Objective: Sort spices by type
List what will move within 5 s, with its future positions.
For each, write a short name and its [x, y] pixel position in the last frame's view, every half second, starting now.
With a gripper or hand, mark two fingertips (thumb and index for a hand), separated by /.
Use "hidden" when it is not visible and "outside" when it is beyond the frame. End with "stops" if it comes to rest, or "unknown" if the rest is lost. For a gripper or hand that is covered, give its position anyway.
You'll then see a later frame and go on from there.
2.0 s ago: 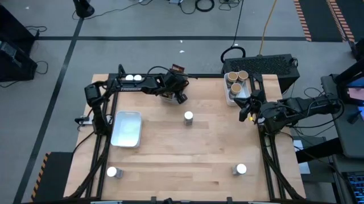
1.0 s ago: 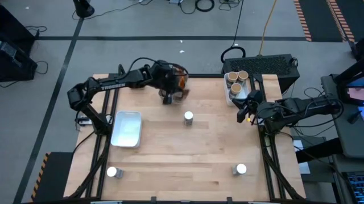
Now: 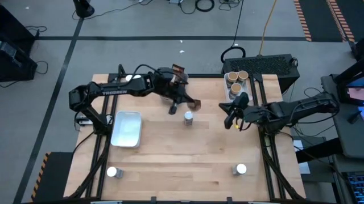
orange and brown spice packet: [193, 105] [196, 104] [199, 104] [199, 103] [200, 103] [199, 101] [203, 93] [206, 86] stops
robot's left gripper: [194, 102]/[194, 102] [197, 102]/[197, 102] [198, 101]/[198, 101] [198, 100]/[198, 100] [198, 98]/[198, 99] [198, 93]/[196, 100] [190, 70]/[192, 75] [186, 71]/[190, 68] [191, 85]/[196, 80] [196, 88]/[201, 82] [201, 90]/[205, 84]
robot's right gripper: [219, 105]/[220, 105] [208, 107]/[211, 102] [200, 110]/[204, 101] [195, 110]/[198, 102] [196, 107]/[197, 104] [196, 106]/[197, 104] [200, 95]/[201, 93] [211, 84]/[212, 82] [211, 84]/[212, 82] [210, 83]/[211, 81] [208, 84]/[209, 82]

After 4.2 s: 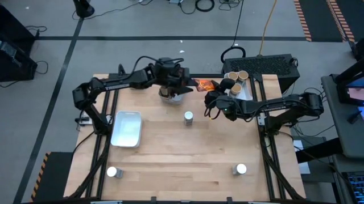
orange and brown spice packet: [204, 85] [204, 86] [204, 87] [203, 86] [197, 83] [183, 75] [178, 77] [179, 83] [179, 87] stops
robot's left gripper: [193, 90]/[198, 84] [197, 89]/[201, 83] [201, 90]/[205, 84] [203, 87]/[203, 87] [202, 83]/[202, 83] [186, 72]/[186, 72] [172, 83]/[172, 83] [174, 87]/[174, 87] [174, 94]/[174, 94] stops
robot's right gripper: [210, 83]/[212, 81] [208, 84]/[210, 82] [208, 84]/[210, 82] [207, 84]/[209, 82] [205, 84]/[209, 78] [209, 95]/[216, 84] [214, 88]/[222, 78] stops

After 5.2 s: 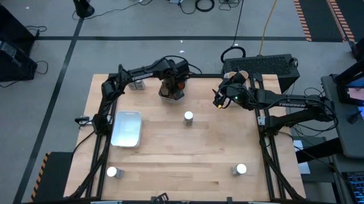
hand on the left: outside outside outside outside outside [111, 199]/[107, 190] [115, 192]/[110, 184] [117, 192]/[111, 183] [117, 192]/[112, 183] stops
robot's left gripper: [173, 89]/[175, 93] [172, 78]/[175, 83] [167, 75]/[169, 81] [166, 97]/[167, 103] [143, 80]/[146, 84] [139, 74]/[140, 80] [140, 75]/[139, 80] [141, 71]/[141, 79] [142, 71]/[142, 83] [139, 74]/[140, 85] [140, 76]/[141, 87]
robot's right gripper: [213, 89]/[221, 79] [209, 94]/[216, 83] [204, 102]/[209, 90] [205, 109]/[210, 97] [208, 112]/[212, 101] [208, 112]/[213, 100] [210, 112]/[214, 101] stops

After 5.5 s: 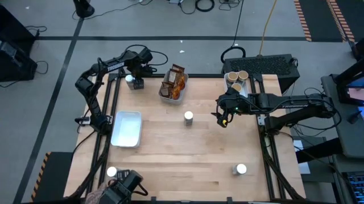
white-capped spice jar: [139, 82] [142, 76] [144, 83] [140, 99] [130, 119] [125, 122] [125, 118] stops
robot's left gripper: [139, 77]/[139, 83] [142, 71]/[143, 77] [143, 80]/[145, 86] [138, 94]/[141, 101] [125, 115]/[130, 120] [121, 118]/[127, 122] [121, 116]/[127, 118] [119, 114]/[126, 116] [116, 112]/[128, 117] [121, 104]/[131, 111] [141, 100]/[146, 110]
robot's right gripper: [211, 113]/[215, 102] [211, 113]/[215, 102] [210, 112]/[215, 101] [207, 109]/[212, 97] [206, 101]/[211, 90] [206, 101]/[211, 89] [207, 102]/[212, 90] [207, 102]/[212, 90] [207, 102]/[212, 90] [207, 102]/[212, 90] [202, 103]/[206, 91]

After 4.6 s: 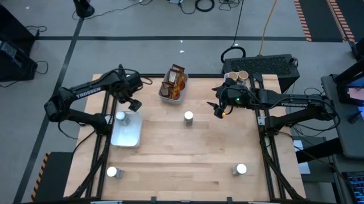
white-capped spice jar: [115, 172] [115, 172] [115, 172] [115, 172] [115, 172] [115, 172] [115, 172] [115, 169] [115, 166] [114, 163] hidden
robot's left gripper: [123, 102]/[133, 109] [145, 104]/[148, 115] [143, 121]/[141, 134] [123, 146]/[125, 159] [114, 161]/[108, 177] [114, 165]/[108, 180] [115, 165]/[110, 180] [116, 165]/[111, 179] [114, 168]/[111, 177] [114, 159]/[111, 168] [119, 132]/[117, 141]
robot's right gripper: [207, 102]/[212, 90] [200, 105]/[204, 93] [185, 122]/[186, 114] [193, 139]/[193, 139] [192, 152]/[192, 152] [189, 152]/[189, 152] [189, 151]/[189, 151] stops

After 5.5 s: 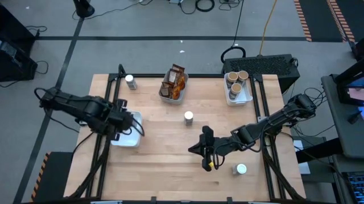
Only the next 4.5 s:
robot's left gripper: [126, 118]/[124, 127] [130, 115]/[128, 123] [130, 115]/[128, 122] [130, 114]/[128, 121] [131, 113]/[128, 122] [135, 108]/[133, 119] [152, 103]/[153, 113] [176, 118]/[175, 129] [200, 144]/[198, 156] [216, 158]/[213, 170]
robot's right gripper: [189, 150]/[189, 150] [190, 153]/[190, 153] [190, 153]/[190, 153] [190, 153]/[190, 153] [190, 152]/[190, 152] [190, 152]/[190, 152] [192, 154]/[192, 154] [214, 168]/[214, 168] [251, 189]/[251, 189] [251, 171]/[251, 171]

